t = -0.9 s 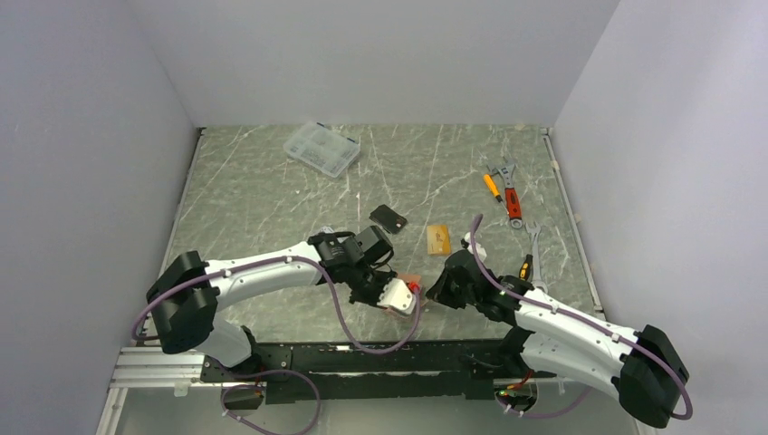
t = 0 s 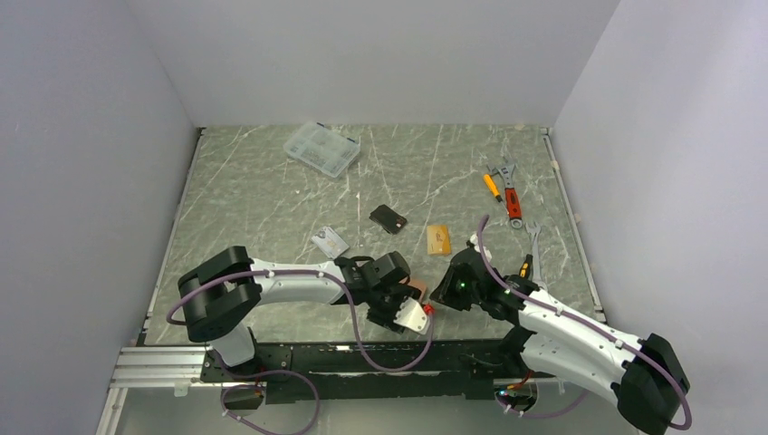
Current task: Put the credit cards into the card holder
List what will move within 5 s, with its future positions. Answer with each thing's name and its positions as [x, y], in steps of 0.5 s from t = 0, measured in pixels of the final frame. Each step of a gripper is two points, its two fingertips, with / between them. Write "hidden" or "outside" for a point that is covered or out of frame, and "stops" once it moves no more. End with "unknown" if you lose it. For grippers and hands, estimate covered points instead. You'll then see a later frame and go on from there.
robot's right gripper: [432, 295]/[437, 297] [426, 293]/[431, 295] [430, 299]/[432, 300] [433, 300]/[434, 300] [433, 302]/[436, 302] [425, 296]/[425, 296] [412, 295]/[413, 295] stops

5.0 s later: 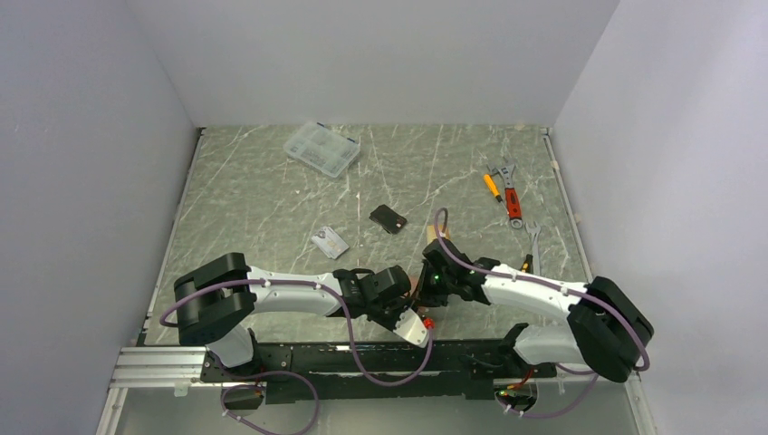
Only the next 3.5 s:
robot's left gripper: [399, 310]/[396, 317] [391, 301]/[388, 309] [373, 235]/[371, 271] [314, 215]/[325, 248] [254, 206]/[282, 227] [268, 233]/[294, 243] [258, 206]/[286, 217] [253, 209]/[283, 219]
robot's right gripper: [411, 302]/[412, 302] [412, 304]/[412, 304] [415, 305]/[416, 305] [400, 275]/[421, 283] [380, 194]/[411, 195] [475, 222]/[509, 227] [498, 211]/[531, 222] [497, 213]/[529, 222]

